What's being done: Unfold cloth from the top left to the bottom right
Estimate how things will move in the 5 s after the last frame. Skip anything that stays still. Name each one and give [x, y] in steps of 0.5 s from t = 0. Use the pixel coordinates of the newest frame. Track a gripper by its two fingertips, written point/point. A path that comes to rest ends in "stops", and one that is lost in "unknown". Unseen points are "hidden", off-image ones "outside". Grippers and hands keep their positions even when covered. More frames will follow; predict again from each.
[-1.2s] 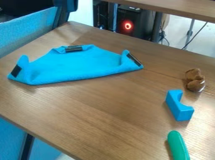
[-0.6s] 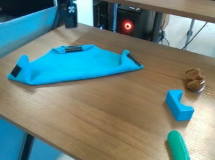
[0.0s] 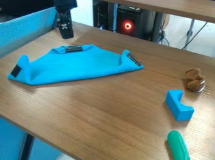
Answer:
blue cloth with black tape: [76, 65] [76, 65] [76, 65] [76, 65] [76, 65] [76, 65] [77, 65] [77, 65] [75, 69] [72, 76] [73, 80]
black robot gripper: [68, 38]/[67, 30] [70, 39]/[69, 31] [69, 48]/[68, 39] [69, 56]/[68, 46] [70, 56]/[69, 47] [71, 55]/[70, 48] [71, 55]/[72, 51] [75, 64]/[76, 60] [78, 87]/[80, 83] [77, 107]/[81, 102] [77, 106]/[81, 100]

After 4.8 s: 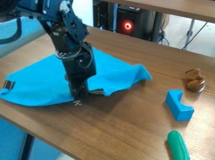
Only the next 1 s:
blue cloth with black tape: [72, 77] [74, 83] [76, 89]
black robot gripper: [78, 105]/[82, 100] [76, 109]/[80, 101] [74, 113]/[78, 102]

